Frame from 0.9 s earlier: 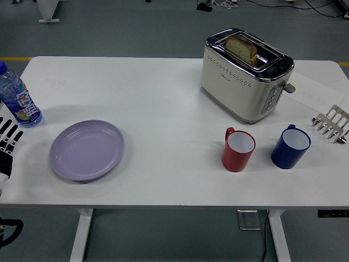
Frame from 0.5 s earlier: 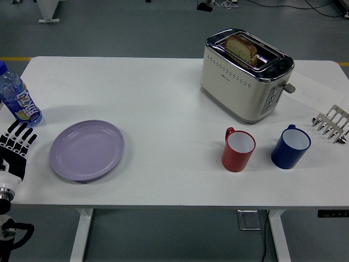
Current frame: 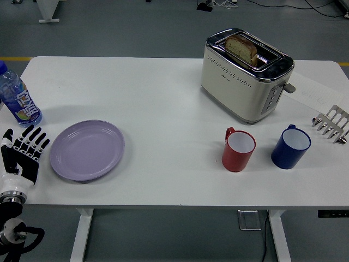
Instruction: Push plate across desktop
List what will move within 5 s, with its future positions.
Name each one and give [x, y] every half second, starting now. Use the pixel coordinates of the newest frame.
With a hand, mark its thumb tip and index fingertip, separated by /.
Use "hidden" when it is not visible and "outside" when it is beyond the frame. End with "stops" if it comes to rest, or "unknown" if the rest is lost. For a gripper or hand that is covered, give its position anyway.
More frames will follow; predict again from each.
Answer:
purple plate: [87, 151] [89, 151] [100, 153] [110, 155] [118, 157] [127, 159] [138, 162] [148, 165] [155, 167] [164, 170] [165, 170]
black and white robot hand: [10, 130]/[33, 126] [22, 130]/[43, 125] [34, 128]/[55, 123] [46, 126]/[67, 122] [57, 125]/[78, 121] [68, 124]/[89, 121] [82, 124]/[102, 121] [94, 123]/[114, 122] [102, 124]/[122, 122] [112, 122]/[133, 122] [109, 116]/[129, 116]

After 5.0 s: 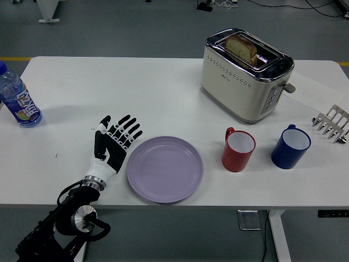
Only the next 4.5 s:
black and white robot hand: [109, 116]/[129, 116] [87, 108]/[107, 106] [53, 106]/[74, 105] [3, 109]/[26, 107] [0, 110]/[7, 108] [0, 111]/[0, 109] stops

